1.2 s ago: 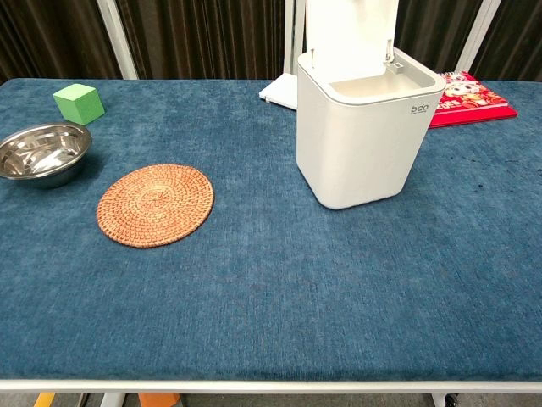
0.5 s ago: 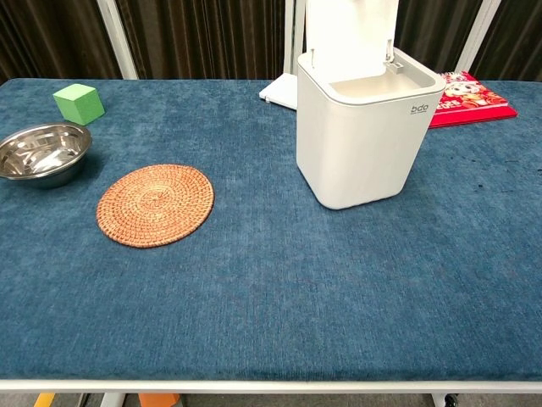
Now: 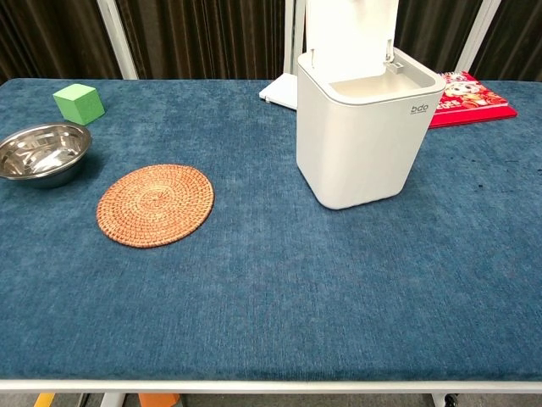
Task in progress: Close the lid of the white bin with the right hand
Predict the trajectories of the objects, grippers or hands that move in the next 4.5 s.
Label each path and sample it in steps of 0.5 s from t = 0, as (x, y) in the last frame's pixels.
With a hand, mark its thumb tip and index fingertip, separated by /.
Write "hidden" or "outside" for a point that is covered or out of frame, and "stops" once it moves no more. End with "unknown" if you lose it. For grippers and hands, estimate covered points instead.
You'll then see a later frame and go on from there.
white bin lid: (351, 36) (351, 36) (351, 36) (351, 36) (354, 35) (370, 40) (370, 56) (366, 72) stops
right robot hand: outside outside outside outside outside (460, 31)/(389, 12) (464, 60)/(388, 44) (469, 90)/(387, 76) outside outside

